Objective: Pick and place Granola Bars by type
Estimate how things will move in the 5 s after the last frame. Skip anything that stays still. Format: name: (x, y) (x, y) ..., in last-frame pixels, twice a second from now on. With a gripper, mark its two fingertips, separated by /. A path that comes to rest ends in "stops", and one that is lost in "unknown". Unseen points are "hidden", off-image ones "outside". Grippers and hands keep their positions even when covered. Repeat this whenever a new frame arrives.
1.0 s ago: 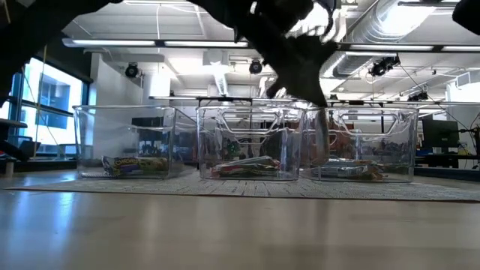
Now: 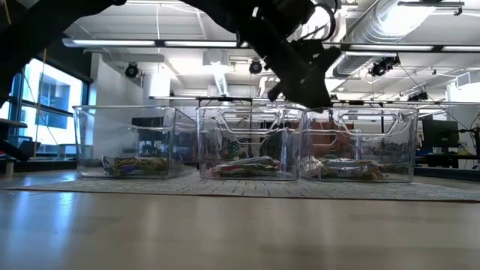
red and green granola bar: hidden hidden hidden hidden (251, 67) (251, 101) (250, 135) (250, 156) stops
robot's left gripper: (323, 108)/(331, 105) (335, 46)/(343, 39) outside outside outside outside outside outside outside outside (88, 1)/outside
robot's right gripper: outside outside outside outside (237, 65)/(240, 65) (242, 123)/(245, 122) (237, 90)/(241, 86) outside outside outside (398, 16)/(388, 23)

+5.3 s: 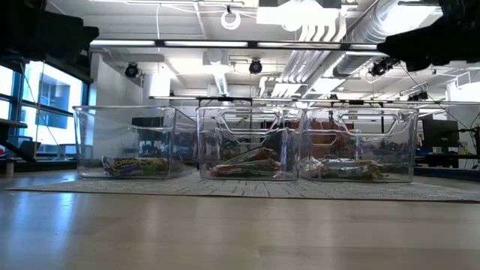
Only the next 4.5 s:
robot's left gripper: (94, 30)/(79, 21) (93, 38)/(77, 28) stops
robot's right gripper: (386, 39)/(379, 44) (386, 56)/(378, 61) stops

